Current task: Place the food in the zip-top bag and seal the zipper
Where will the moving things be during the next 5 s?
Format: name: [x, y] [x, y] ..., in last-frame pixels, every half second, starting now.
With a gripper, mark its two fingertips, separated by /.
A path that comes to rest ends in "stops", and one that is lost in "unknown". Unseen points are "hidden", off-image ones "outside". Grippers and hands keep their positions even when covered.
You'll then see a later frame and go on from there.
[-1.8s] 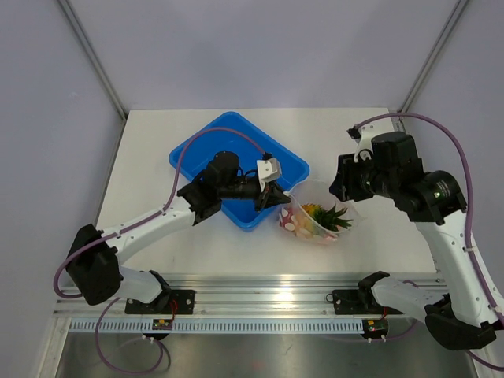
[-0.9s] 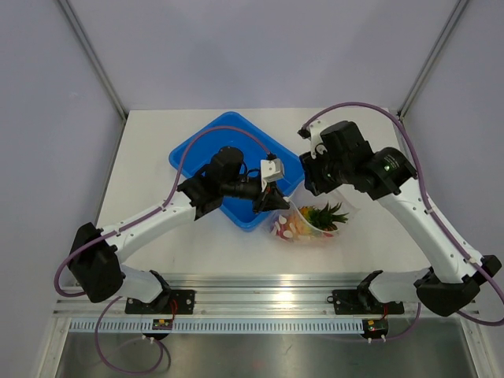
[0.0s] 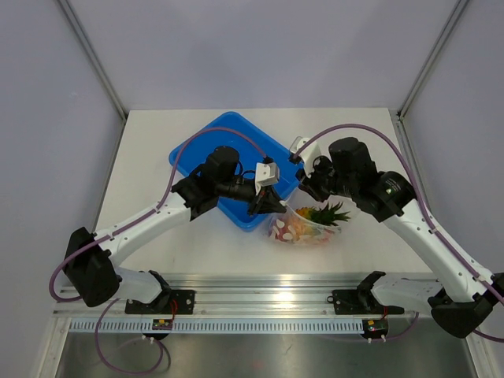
toy pineapple: [316, 219] [313, 220] [312, 219] [311, 218] stops
robot's left gripper: [287, 208]/[287, 210] [284, 202]/[284, 215] [282, 204]/[283, 209] [281, 204]/[281, 208] [281, 203]/[281, 206] [279, 197]/[281, 210] [274, 199]/[276, 208] [275, 203]/[276, 205] [277, 203]/[277, 203] [277, 203]/[277, 203] [276, 208]/[276, 208]
robot's right gripper: [300, 186]/[303, 182] [301, 187]/[301, 187] [298, 192]/[302, 185] [296, 191]/[303, 180] [297, 187]/[298, 185] [303, 184]/[303, 184] [295, 200]/[301, 190] [293, 205]/[298, 194] [279, 197]/[283, 188] [271, 196]/[274, 186] [273, 197]/[276, 185]

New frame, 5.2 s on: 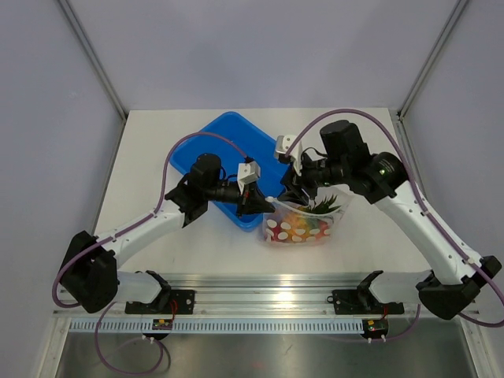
clear polka-dot zip-top bag: [305, 215] [305, 215] [305, 214] [305, 214] [304, 214] [304, 214] [305, 214] [305, 214] [302, 216] [296, 218] [290, 213]
red round toy fruit: [275, 230] [274, 230] [274, 231] [274, 231] [273, 230] [274, 230] [276, 230] [275, 228] [272, 227] [265, 223] [258, 211]
red round toy fruit: [319, 228] [319, 228] [318, 228] [318, 228] [317, 228] [318, 228] [320, 228] [319, 228] [315, 230] [306, 239] [297, 245]
robot's left gripper: [275, 210]/[275, 210] [275, 210]/[275, 210] [275, 210]/[275, 210] [275, 206]/[275, 213] [274, 206]/[274, 211] [273, 204]/[273, 207] [275, 204]/[275, 204] [274, 203]/[274, 203] [272, 200]/[272, 200] [269, 188]/[269, 188] [268, 163]/[268, 163]
robot's right gripper: [278, 197]/[280, 183] [272, 204]/[274, 190] [270, 203]/[271, 197] [269, 200]/[269, 200] [270, 199]/[270, 199] [271, 200]/[271, 200] [271, 201]/[272, 198] [271, 196]/[271, 196] [279, 197]/[279, 197] [302, 201]/[302, 201] [329, 204]/[329, 204]

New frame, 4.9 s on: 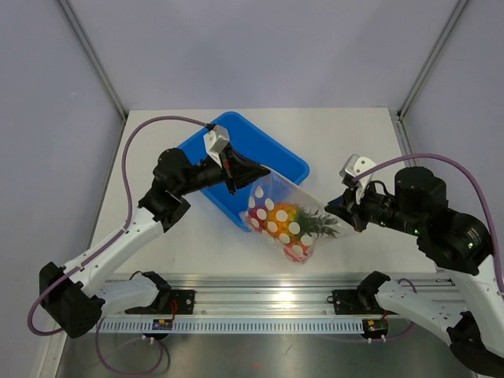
clear polka-dot zip-top bag: [291, 217] [284, 190] [281, 184] [298, 182] [335, 172] [337, 238] [335, 245] [334, 244] [320, 237] [300, 225] [298, 225]
toy pineapple: [299, 220] [291, 194] [287, 187] [305, 187] [338, 181] [340, 230] [338, 236] [337, 236] [321, 231] [298, 225] [297, 224]
red round toy fruit: [258, 216] [253, 181] [254, 175] [271, 174] [321, 162] hidden [349, 225] [348, 225] [341, 223] [333, 222] [332, 221]
red round toy fruit: [298, 249] [294, 216] [290, 210] [303, 213] [332, 206] [334, 261] [327, 265] [326, 265] [320, 259] [312, 253] [311, 253]
robot's left gripper: [269, 168]/[269, 168] [260, 144]/[260, 144] [255, 139]/[255, 139] [280, 131]/[280, 131] [338, 118]/[339, 120] [295, 113]/[310, 119] [258, 125]/[277, 139] [254, 144]/[273, 157] [249, 144]/[268, 158] [248, 147]/[268, 161] [247, 153]/[267, 165]
robot's right gripper: [327, 204]/[327, 204] [332, 204]/[332, 204] [333, 209]/[333, 209] [350, 204]/[350, 204] [363, 207]/[363, 207] [318, 206]/[339, 195] [335, 193]/[361, 191] [338, 195]/[353, 197] [338, 188]/[338, 188] [321, 184]/[349, 188] [314, 187]/[344, 190]

